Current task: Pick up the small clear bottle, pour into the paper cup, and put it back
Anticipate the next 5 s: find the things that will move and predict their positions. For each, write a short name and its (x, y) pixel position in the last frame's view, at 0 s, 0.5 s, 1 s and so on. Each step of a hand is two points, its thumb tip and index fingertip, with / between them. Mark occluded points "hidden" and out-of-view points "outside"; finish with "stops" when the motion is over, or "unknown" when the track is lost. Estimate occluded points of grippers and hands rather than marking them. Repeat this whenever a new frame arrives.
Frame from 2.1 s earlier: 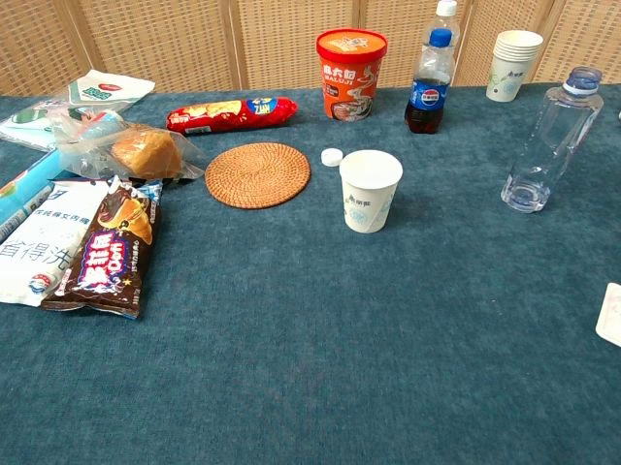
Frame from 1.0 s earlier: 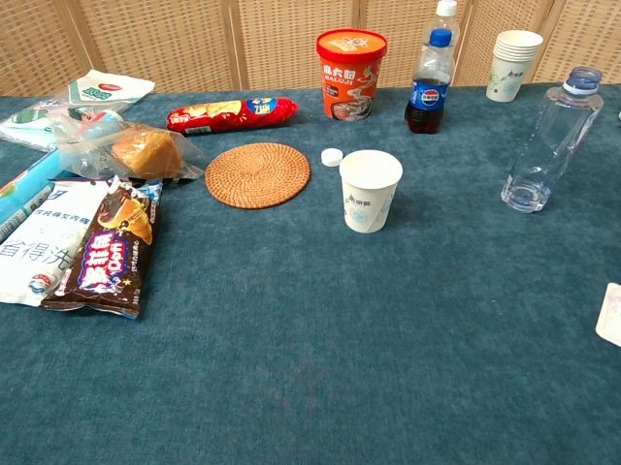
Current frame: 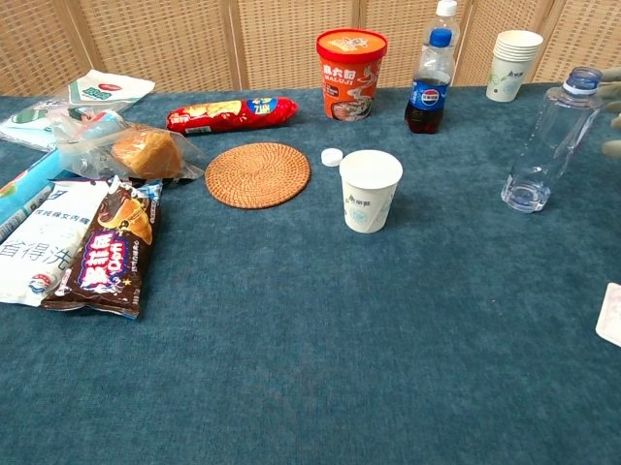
small clear plastic bottle: (553, 141) (553, 141) (551, 144) (550, 149) (565, 151) (559, 138) (530, 119) (487, 100) (460, 93) (451, 91) (441, 93)
five-fingered robot hand: (604, 148)/(596, 77) (571, 155)/(562, 91) (543, 157)/(534, 107) (531, 151)/(523, 123) (536, 148)/(539, 133) (526, 145)/(527, 126) (495, 137)/(496, 109) (455, 125)/(455, 91) (432, 123)/(427, 77) (425, 124)/(413, 65) (420, 128)/(398, 60)

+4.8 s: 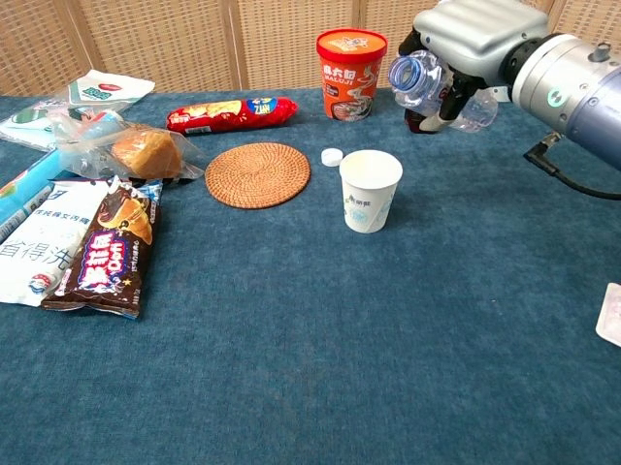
small clear plastic bottle: (445, 92) (434, 96) (421, 99) (412, 99) (418, 94) (420, 91) (419, 92) (419, 90) (418, 90) (419, 103) (437, 102)
five-fingered robot hand: (421, 126)/(403, 60) (418, 131)/(390, 62) (410, 135)/(375, 72) (406, 137)/(368, 77) (412, 130)/(372, 75) (414, 127)/(374, 74) (410, 129)/(370, 79) (408, 128)/(367, 78) (408, 128)/(365, 78) (414, 136)/(372, 82) (425, 136)/(395, 73)

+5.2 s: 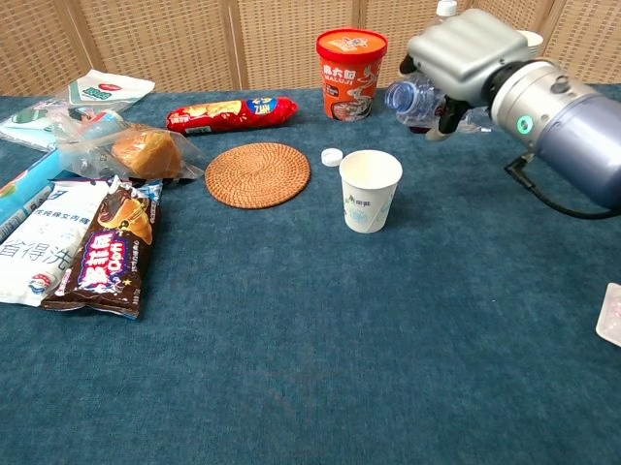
small clear plastic bottle: (444, 102) (506, 87) (566, 102) (588, 131) (586, 143) (583, 141) stops
five-fingered robot hand: (429, 137)/(404, 70) (474, 112)/(468, 66) (528, 117)/(536, 89) (552, 140)/(560, 117) (553, 152)/(558, 130) (555, 151)/(557, 115) (561, 153)/(557, 96) (571, 132)/(572, 68) (583, 112)/(580, 47) (619, 91)/(614, 25) outside

